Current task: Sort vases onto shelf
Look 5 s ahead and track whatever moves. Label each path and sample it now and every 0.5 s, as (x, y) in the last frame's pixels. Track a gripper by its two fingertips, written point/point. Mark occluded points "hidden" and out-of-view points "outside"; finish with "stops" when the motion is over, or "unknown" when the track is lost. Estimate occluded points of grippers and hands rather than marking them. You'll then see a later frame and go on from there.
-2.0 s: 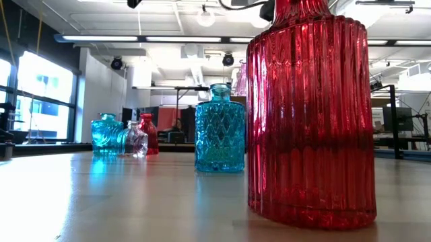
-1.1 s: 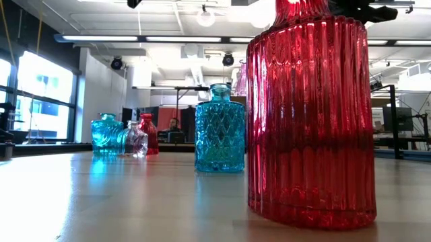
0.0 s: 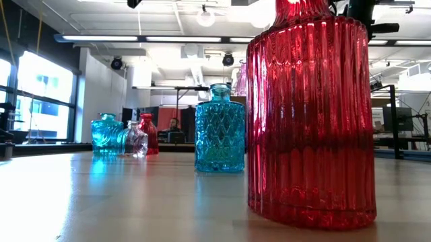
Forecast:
robot's right gripper: (349, 73)/(349, 73) (346, 79)/(346, 79) (346, 81)/(347, 81) (347, 81)/(348, 81) (347, 82)/(348, 82) (346, 82)/(348, 82) (347, 82)/(349, 82) (347, 82)/(349, 82) (347, 82)/(351, 82) (344, 81)/(348, 81) (344, 78)/(349, 78)

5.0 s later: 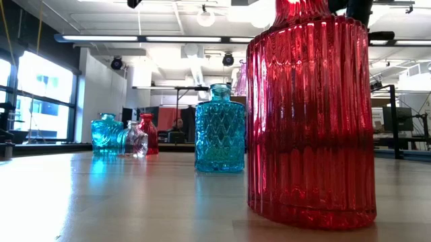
robot's left gripper: outside outside outside outside outside (153, 4)/outside (119, 45)/(122, 39) (100, 81)/(104, 79) (102, 97)/(106, 96) (103, 103)/(108, 102) (103, 111)/(108, 111)
robot's right gripper: (344, 78)/(349, 78) (334, 72)/(339, 73) (318, 65)/(321, 66) (307, 58)/(311, 60) (301, 52)/(305, 55) (291, 50)/(295, 53) (283, 55)/(287, 58) (281, 60)/(285, 63) stops

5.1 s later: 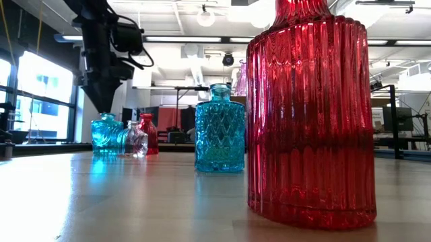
short teal glass vase: (107, 134) (108, 134) (109, 134) (109, 134) (109, 134) (107, 129) (105, 120) (105, 105) (115, 87) (136, 60) (156, 36)
robot's left gripper: (104, 112)/(109, 112) (105, 118)/(110, 118) (109, 119)/(111, 119) (109, 119)/(110, 119) (113, 116)/(113, 116) (107, 115)/(107, 115) (104, 102)/(105, 102) (103, 89)/(104, 89) (109, 72)/(110, 72) (127, 38)/(128, 37) (145, 28)/(146, 27)
robot's right gripper: (281, 60)/(285, 63) (281, 60)/(285, 63) (281, 60)/(285, 63) (281, 59)/(291, 65) (272, 51)/(301, 70) (272, 51)/(300, 69) (272, 51)/(299, 69) (269, 53)/(296, 70) (268, 56)/(295, 70) stops

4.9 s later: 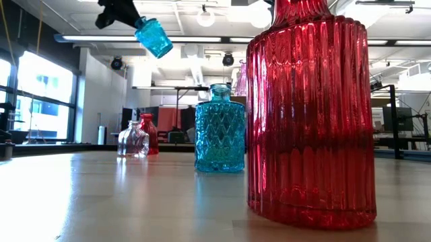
short teal glass vase: (153, 38) (170, 31) (182, 22) (185, 13) (185, 5) (187, 1) hidden hidden (207, 0) hidden hidden
robot's left gripper: (143, 28)/(144, 27) (161, 22)/(162, 21) (172, 16)/(172, 15) (172, 4)/(172, 3) outside outside outside outside outside outside outside
robot's right gripper: (269, 58)/(296, 70) (270, 58)/(296, 70) (262, 50)/(284, 66) (235, 5)/(250, 36) outside/(229, 10) outside/(204, 1) outside outside outside outside/(195, 7) outside/(197, 10)

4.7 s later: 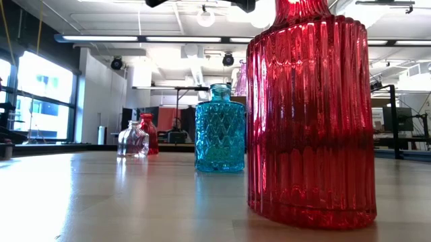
robot's right gripper: outside/(195, 7) outside/(197, 6) outside/(197, 3) outside/(198, 5) outside/(198, 7) outside/(199, 11) outside/(200, 10) outside outside outside outside

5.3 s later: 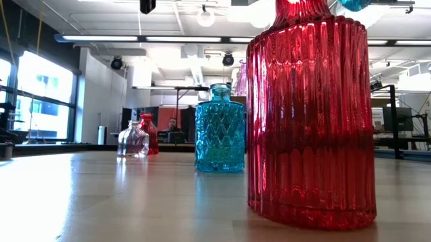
short teal glass vase: (354, 1) (349, 17) hidden hidden hidden hidden hidden hidden hidden hidden hidden
robot's right gripper: (338, 1)/(345, 14) (334, 30)/(344, 41) (326, 49)/(338, 58) (325, 60)/(338, 68) (318, 69)/(333, 75) (317, 78)/(335, 81) (315, 81)/(336, 84) (314, 85)/(335, 87) (313, 91)/(334, 94) (307, 95)/(328, 96) (305, 99)/(326, 101)

